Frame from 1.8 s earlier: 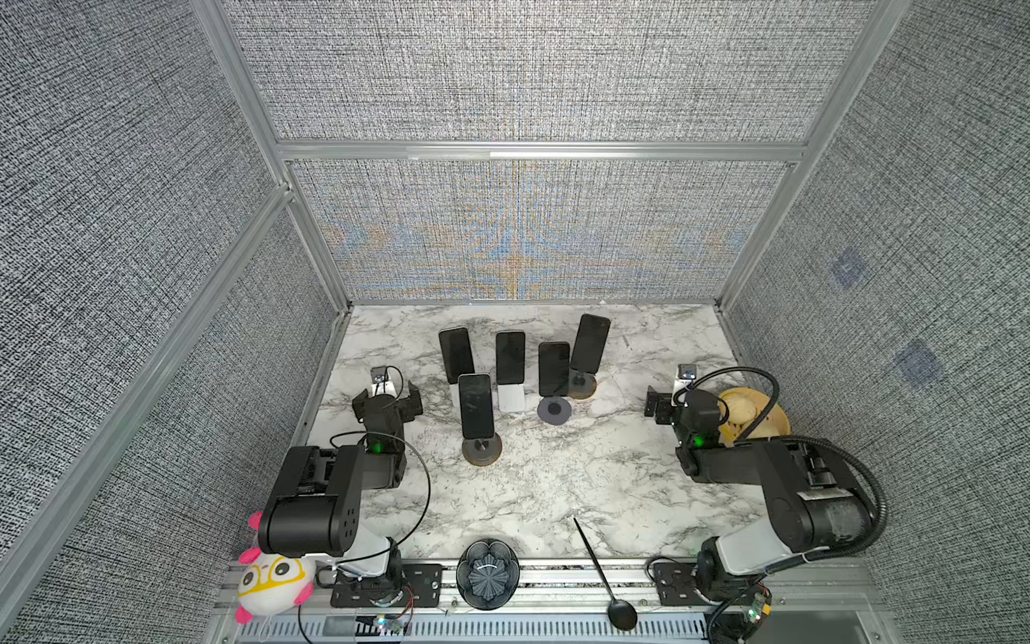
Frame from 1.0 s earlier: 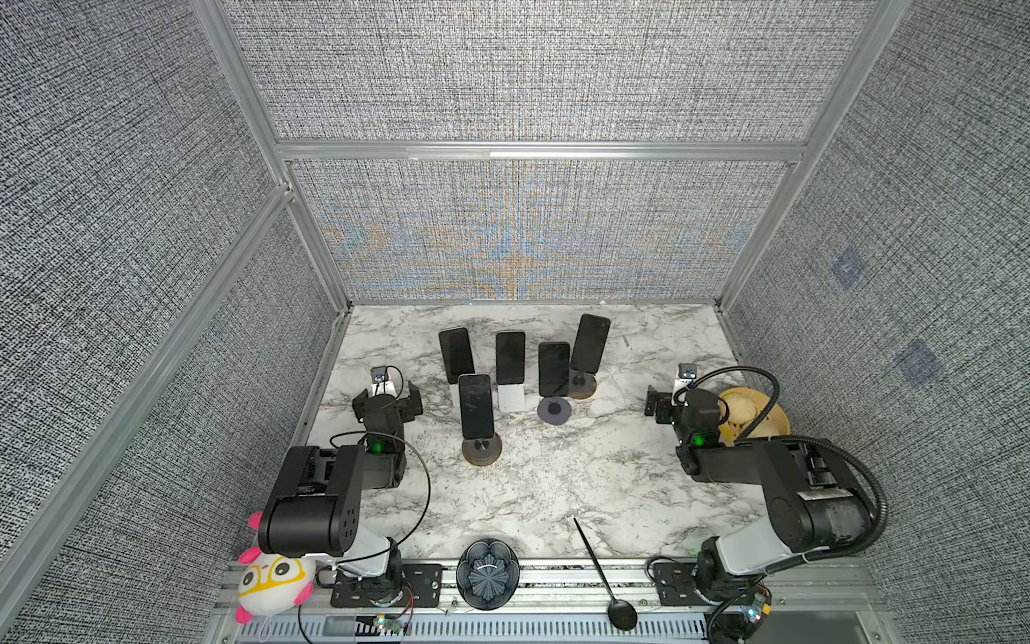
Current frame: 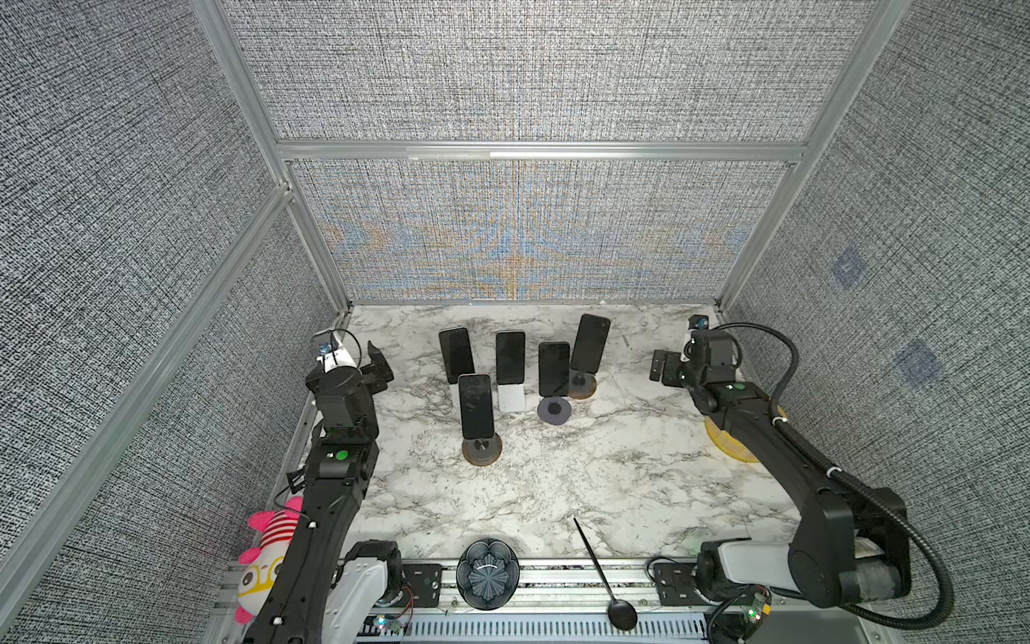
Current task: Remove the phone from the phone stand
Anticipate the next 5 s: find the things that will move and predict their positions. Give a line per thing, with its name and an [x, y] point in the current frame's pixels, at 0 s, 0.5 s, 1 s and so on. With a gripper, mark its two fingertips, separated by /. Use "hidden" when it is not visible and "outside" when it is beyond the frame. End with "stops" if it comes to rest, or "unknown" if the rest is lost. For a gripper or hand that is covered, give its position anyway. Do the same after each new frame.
black phone: [476, 406] [476, 406] [476, 406] [476, 406] [476, 406] [476, 406] [476, 406] [475, 406] [457, 406] [437, 406] [454, 405]
robot's left gripper: [327, 360]/[369, 344] [388, 400]/[433, 386] [442, 405]/[485, 397] [456, 407]/[497, 402] [457, 409]/[495, 405] [457, 410]/[492, 405] [459, 409]/[492, 404] [459, 410]/[489, 405] [455, 401]/[486, 396] [416, 409]/[448, 407] [407, 426]/[438, 424]
robot's right gripper: [655, 358]/[697, 363] [643, 374]/[682, 381] [599, 414]/[625, 416] [538, 451]/[549, 448] [504, 455]/[505, 454] [494, 446]/[494, 446] stops

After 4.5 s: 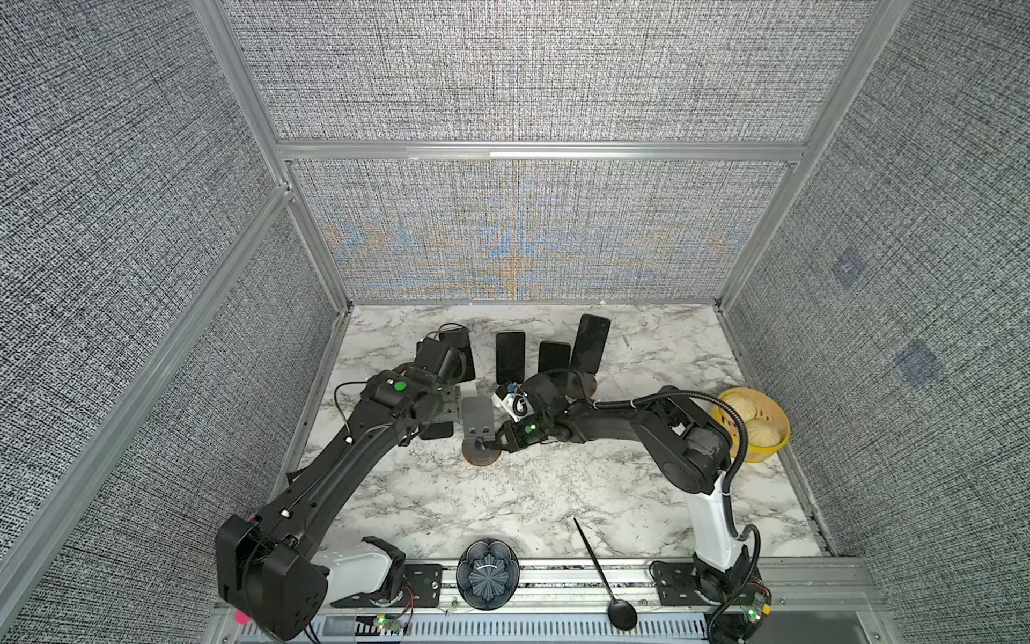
black phone: [436, 406] [453, 405] [469, 405] [486, 404] [523, 424] [541, 445] [538, 452] stops
robot's left gripper: [418, 407]/[451, 404] [407, 425]/[437, 423] [397, 413]/[430, 409] [471, 403]/[504, 402] [531, 425]/[562, 426] [526, 442]/[555, 444] [523, 453]/[551, 455] [522, 454]/[551, 456] [519, 451]/[553, 455] [517, 431]/[554, 435] [497, 384]/[534, 386]
robot's right gripper: [491, 447]/[491, 447] [492, 448]/[493, 448] [508, 453]/[519, 447] [568, 423]/[581, 420] [612, 427]/[628, 427] [618, 431]/[634, 431] [619, 430]/[637, 430] [620, 430]/[638, 431] [620, 430]/[640, 431] [617, 426]/[638, 427] [605, 399]/[634, 398]

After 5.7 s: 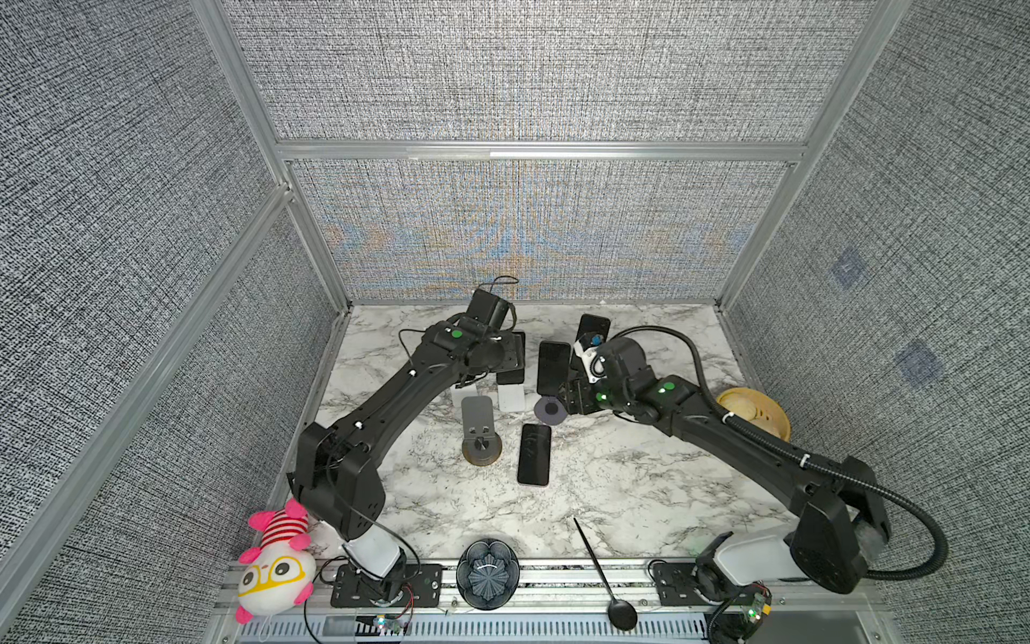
black phone: [554, 369] [554, 369] hidden hidden hidden hidden hidden hidden [585, 427] [576, 456] [573, 452]
robot's left gripper: [493, 360]/[522, 356] [450, 365]/[481, 359] [439, 369]/[471, 362] stops
robot's right gripper: [557, 394]/[585, 387] [531, 376]/[571, 371] [533, 366]/[573, 365] [534, 369]/[572, 368] [535, 368]/[569, 367] [538, 367]/[567, 367] [540, 364]/[567, 363] [550, 364]/[579, 362] [568, 424]/[598, 424] [558, 451]/[585, 457] [556, 451]/[583, 455]

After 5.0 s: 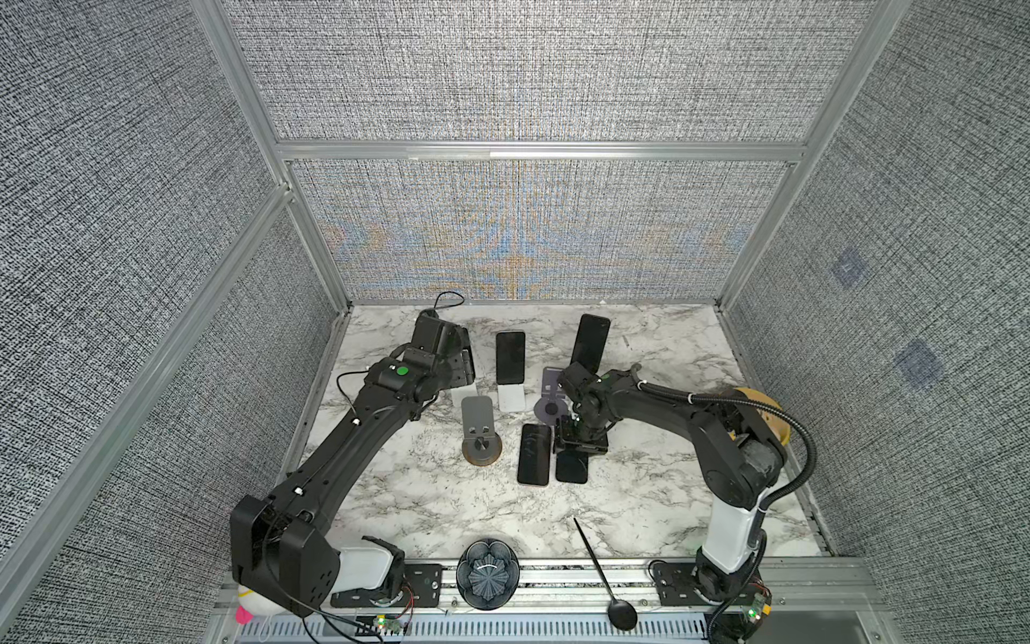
robot's right gripper: [556, 451]/[583, 455] [557, 453]/[584, 457] [559, 456]/[587, 459] [557, 457]/[589, 460] [561, 449]/[595, 452] [576, 422]/[618, 421] [581, 367]/[621, 368] [575, 352]/[614, 354] [571, 349]/[609, 352] stops

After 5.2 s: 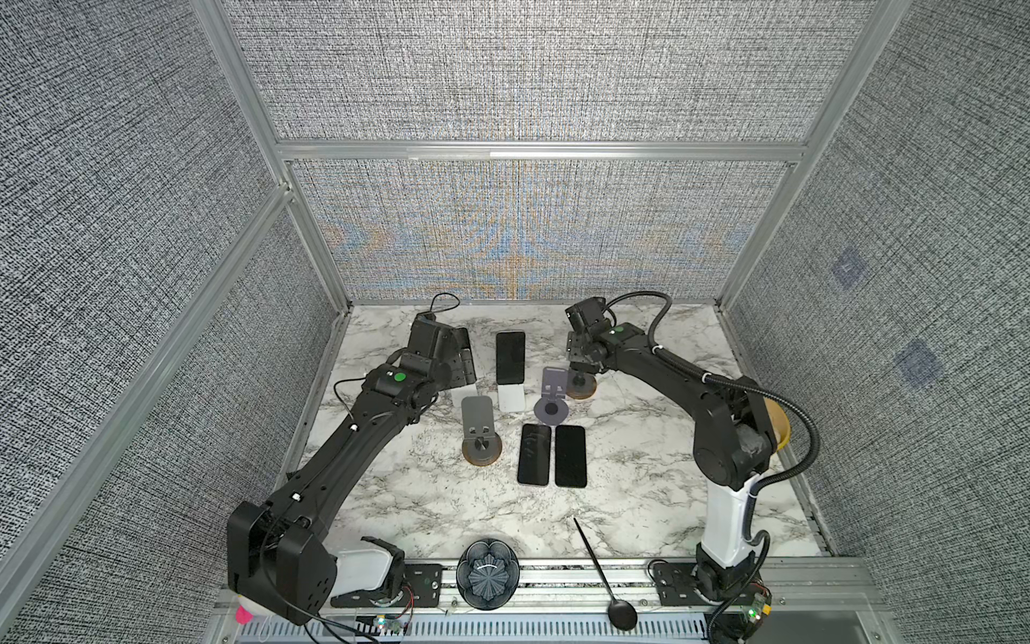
black phone: [589, 343] [589, 343] [589, 343] [589, 343] [590, 343] [592, 342] [598, 348] [612, 374] [619, 413] [614, 440] [612, 450]
robot's right gripper: [576, 346]/[604, 350] [578, 343]/[605, 346] [573, 344]/[608, 348] [575, 347]/[609, 352] [577, 347]/[606, 352] [578, 347]/[605, 351] [581, 349]/[609, 352] [599, 377]/[629, 378] [606, 421]/[637, 420] [598, 447]/[627, 447] [598, 455]/[627, 455]

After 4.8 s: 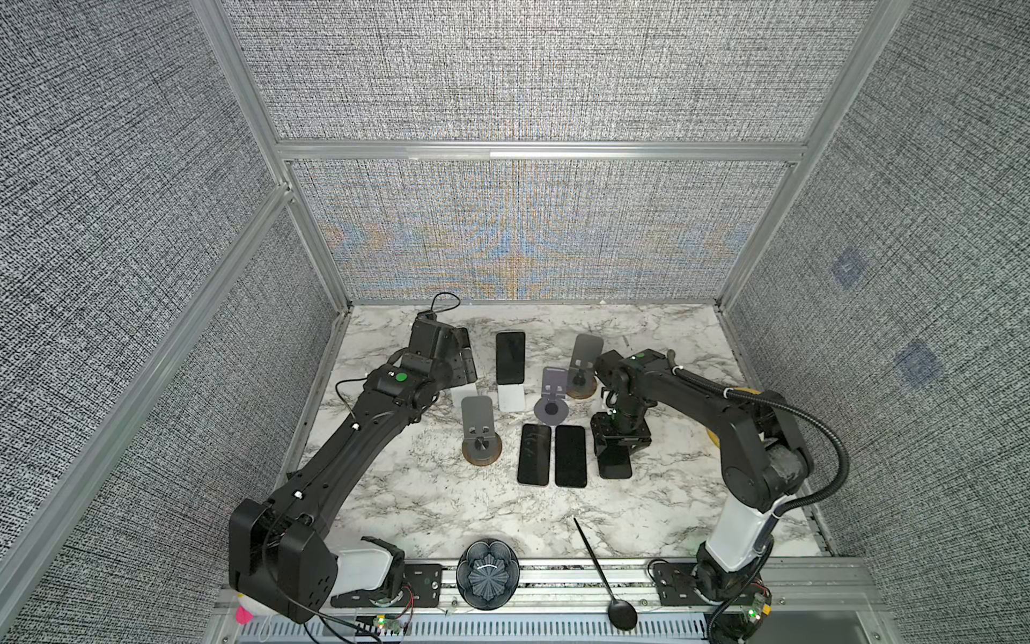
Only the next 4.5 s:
grey phone stand with round wood-rimmed base: [480, 431] [480, 431] [480, 431] [480, 431] [480, 431] [480, 431] [478, 431] [473, 425] [498, 408] [593, 384]
robot's left gripper: [433, 368]/[469, 361] [433, 369]/[469, 362] [433, 369]/[469, 362] [430, 368]/[466, 361] [419, 366]/[456, 359] [408, 377]/[446, 370] [409, 379]/[446, 372] [409, 379]/[447, 372] [411, 371]/[449, 364] [415, 365]/[457, 356]
robot's right gripper: [598, 454]/[627, 453] [598, 461]/[627, 461] [595, 463]/[629, 463] [596, 436]/[634, 436] [522, 412]/[542, 405] [480, 412]/[497, 404] [476, 410]/[484, 406] [478, 406]/[479, 406] [500, 385]/[500, 385] [612, 365]/[613, 365]

